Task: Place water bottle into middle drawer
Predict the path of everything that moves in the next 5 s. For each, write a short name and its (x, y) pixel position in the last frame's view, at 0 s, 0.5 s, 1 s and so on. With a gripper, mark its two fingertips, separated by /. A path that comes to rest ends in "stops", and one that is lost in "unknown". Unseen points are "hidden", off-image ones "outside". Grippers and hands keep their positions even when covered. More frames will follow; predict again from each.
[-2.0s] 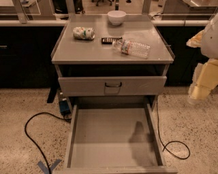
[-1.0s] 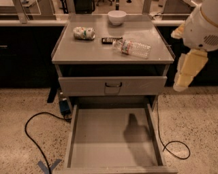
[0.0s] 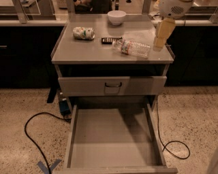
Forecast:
robot gripper: (157, 50)/(153, 6) (152, 49)/(150, 6) (142, 46)/(142, 5) (132, 50)/(137, 13) (127, 52)/(134, 19) (125, 53)/(133, 23) (125, 55)/(134, 28) (125, 57)/(134, 31) (125, 59)/(134, 34) (126, 60)/(134, 37) (126, 58)/(132, 41)

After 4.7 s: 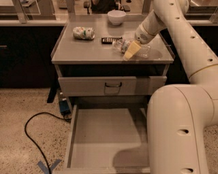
clear plastic water bottle: (132, 48) (131, 48) (130, 51) (129, 56) (129, 67) (130, 75) (129, 78) (128, 89) (125, 109) (123, 121) (122, 128)
robot gripper: (125, 59)/(133, 38) (126, 57)/(131, 42) (126, 58)/(130, 45) (126, 62)/(130, 49) (127, 74)/(131, 59) (128, 83)/(132, 67) (127, 86)/(131, 70) (126, 97)/(129, 81) (123, 116)/(126, 101) (122, 127)/(124, 113) (121, 135)/(124, 121)

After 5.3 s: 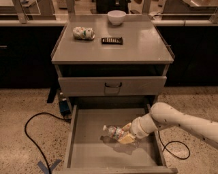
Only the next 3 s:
clear plastic water bottle: (122, 136) (120, 143) (118, 149) (119, 150) stops
robot gripper: (120, 142)/(123, 129) (118, 148)/(122, 135) (116, 154)/(121, 141) (117, 155)/(121, 142) (117, 155)/(121, 143) stops

